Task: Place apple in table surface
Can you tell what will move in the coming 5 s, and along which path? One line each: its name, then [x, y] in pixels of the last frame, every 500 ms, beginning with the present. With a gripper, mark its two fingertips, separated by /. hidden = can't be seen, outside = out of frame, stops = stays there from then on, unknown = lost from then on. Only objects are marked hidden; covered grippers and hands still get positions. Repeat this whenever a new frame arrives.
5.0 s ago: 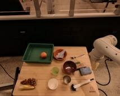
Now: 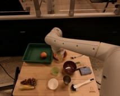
robot's right gripper: [61, 62]/[55, 51] [58, 61]/[53, 51] [56, 61]/[50, 51] [53, 60]/[47, 51] [52, 60]/[45, 51] [49, 59]/[42, 51] [48, 59]/[41, 51] [46, 59]/[39, 52] [47, 60]/[40, 53] [47, 61]/[40, 54] [49, 62]/[42, 56]

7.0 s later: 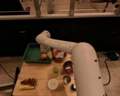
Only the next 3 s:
red-orange apple: [43, 57] [43, 57] [44, 57] [45, 57] [45, 56] [46, 56] [46, 56]
robot's right gripper: [50, 59]/[41, 53] [49, 59]/[39, 53] [48, 60]/[38, 54] [46, 61]/[40, 57] [44, 60]/[43, 59] [43, 59]/[43, 58] [45, 57]/[45, 57]

